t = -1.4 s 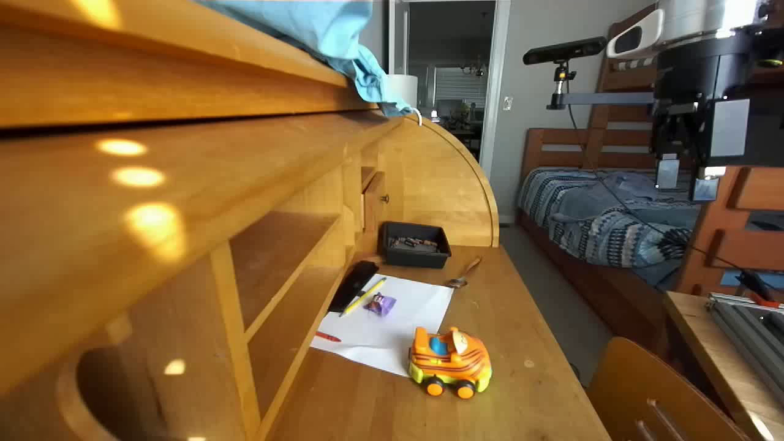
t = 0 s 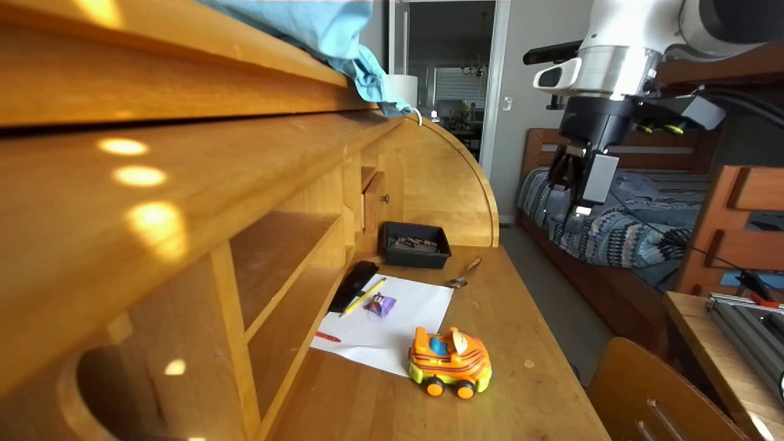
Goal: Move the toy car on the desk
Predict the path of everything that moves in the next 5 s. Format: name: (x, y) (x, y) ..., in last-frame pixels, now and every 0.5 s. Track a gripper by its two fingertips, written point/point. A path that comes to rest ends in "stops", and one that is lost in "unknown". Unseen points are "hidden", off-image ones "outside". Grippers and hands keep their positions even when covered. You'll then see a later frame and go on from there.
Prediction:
gripper: (550, 213)/(567, 230) (530, 232)/(552, 253) (513, 244)/(539, 268) (482, 275)/(496, 298) (463, 299)/(470, 326) (452, 310)/(454, 339) (448, 318)/(450, 349) (445, 326)/(446, 359) (444, 335)/(445, 362) (443, 334)/(442, 360) (442, 332)/(431, 356)

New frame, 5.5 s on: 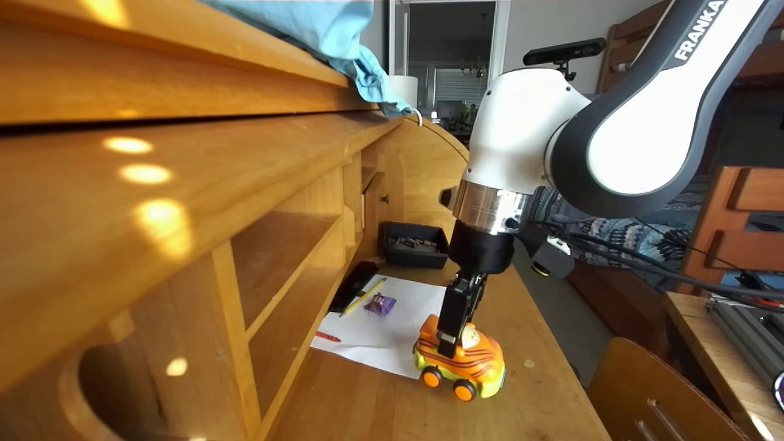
gripper: (460, 330)/(446, 352) (473, 325)/(457, 345) (480, 322)/(448, 334) (486, 332)/(443, 333) (492, 342)/(447, 334) (490, 343)/(444, 334) (487, 344)/(442, 336) (484, 345)/(438, 337) (479, 351)/(434, 343) stops

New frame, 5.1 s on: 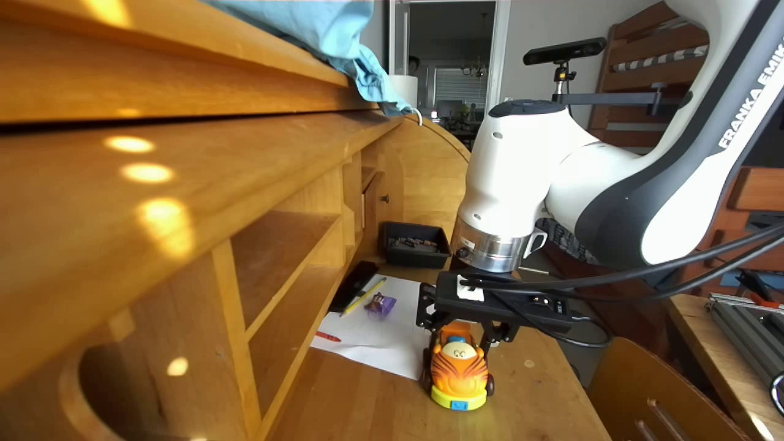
orange toy car: (458, 370) (457, 356) (457, 345) (457, 340) (457, 353) (457, 384) (457, 419) (457, 434) stops
gripper: (478, 353)/(433, 345) (476, 342)/(433, 334) (476, 332)/(435, 323) (476, 329)/(436, 319) (483, 330)/(433, 319) (488, 332)/(436, 321) (505, 334)/(449, 328) (531, 331)/(481, 340) (555, 310)/(517, 332) (559, 274)/(529, 297) (552, 260)/(526, 284)

